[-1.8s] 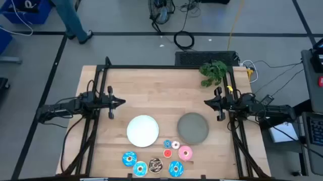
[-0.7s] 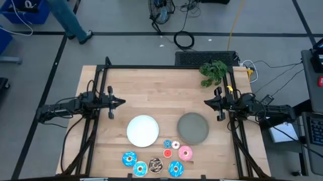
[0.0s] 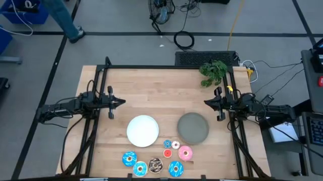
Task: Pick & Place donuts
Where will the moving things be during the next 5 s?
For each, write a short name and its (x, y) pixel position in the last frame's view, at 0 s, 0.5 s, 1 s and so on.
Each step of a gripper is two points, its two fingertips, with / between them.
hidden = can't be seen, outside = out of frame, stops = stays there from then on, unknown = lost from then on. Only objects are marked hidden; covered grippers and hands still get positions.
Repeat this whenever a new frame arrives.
robot's right gripper: (203, 103)/(203, 103) (203, 103)/(203, 103) (203, 103)/(203, 103) (203, 103)/(203, 103) (203, 103)/(203, 103) (203, 103)/(203, 103) (203, 103)/(203, 103) (203, 103)/(203, 103) (203, 100)/(203, 100) (188, 116)/(188, 115) (179, 132)/(179, 130)

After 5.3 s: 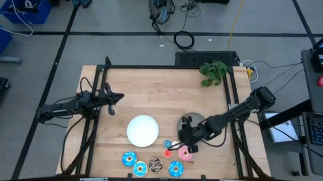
large pink donut: (185, 153) (185, 153) (185, 153) (185, 153) (185, 153) (186, 153) (187, 155) (188, 139) (190, 128) (193, 121) (193, 122)
robot's right gripper: (181, 141)/(180, 134) (184, 151)/(181, 143) (184, 155)/(181, 147) (184, 154)/(181, 147) (182, 153)/(180, 147) (185, 153)/(182, 146) (184, 153)/(183, 150) (183, 141)/(183, 141) (191, 119)/(191, 119) stops

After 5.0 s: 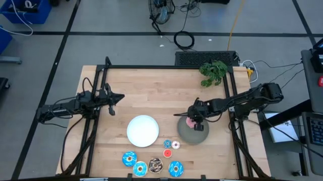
robot's right gripper: (192, 118)/(192, 118) (191, 119)/(191, 117) (191, 121)/(192, 116) (192, 119)/(193, 113) (192, 126)/(192, 126) (186, 132)/(186, 132) (177, 151)/(177, 151) (175, 166)/(174, 166) (174, 169)/(172, 161) (173, 170)/(171, 162) (177, 168)/(175, 160)

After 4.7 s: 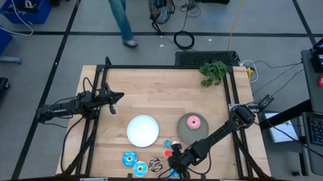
blue donut with white drizzle: (176, 169) (176, 169) (176, 164) (183, 137) (184, 131) (185, 131) (185, 133) stops
robot's right gripper: (174, 169)/(172, 162) (177, 167)/(176, 160) (176, 162)/(176, 161) (183, 130)/(184, 130) (186, 123)/(186, 123) (185, 128)/(185, 128) (186, 131)/(186, 131) (187, 132)/(187, 132) (185, 133)/(186, 128) (183, 133)/(185, 126) (189, 116)/(189, 113)

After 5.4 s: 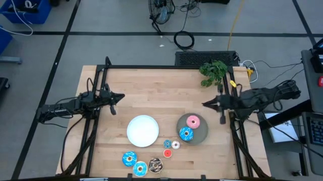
robot's left gripper: (125, 95)/(125, 95) (124, 92)/(125, 93) (124, 91)/(124, 91) (131, 101)/(131, 101) (153, 119)/(153, 119) (159, 139)/(160, 142) (158, 150)/(158, 160) (155, 156)/(155, 165) (155, 157)/(155, 166) (155, 161)/(155, 162) (158, 141)/(158, 142)
robot's right gripper: (203, 104)/(203, 103) (204, 108)/(204, 108) (206, 108)/(206, 108) (206, 108)/(206, 108) stops

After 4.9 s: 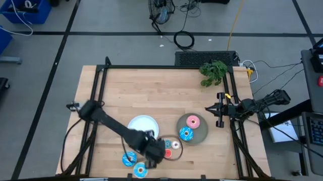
chocolate donut with white drizzle: hidden (162, 134) (181, 131) (184, 123) (184, 121) (189, 123) (192, 117) (195, 105) (197, 105) stops
robot's left gripper: (156, 149)/(156, 150) (163, 130)/(163, 131) (184, 129)/(184, 129) (185, 118)/(185, 119) (184, 118)/(184, 118) (189, 120)/(189, 120) (192, 112)/(192, 112) (194, 98)/(194, 99) (197, 98)/(197, 99) (196, 98)/(196, 98) (198, 100)/(198, 100)
robot's right gripper: (204, 110)/(204, 110) (204, 110)/(204, 110) (204, 108)/(204, 108) (203, 109)/(203, 109) (203, 110)/(203, 110) (202, 110)/(202, 110) (202, 110)/(202, 110) (202, 110)/(202, 105) (201, 110)/(202, 103) (201, 107)/(202, 100) (199, 106)/(199, 103)

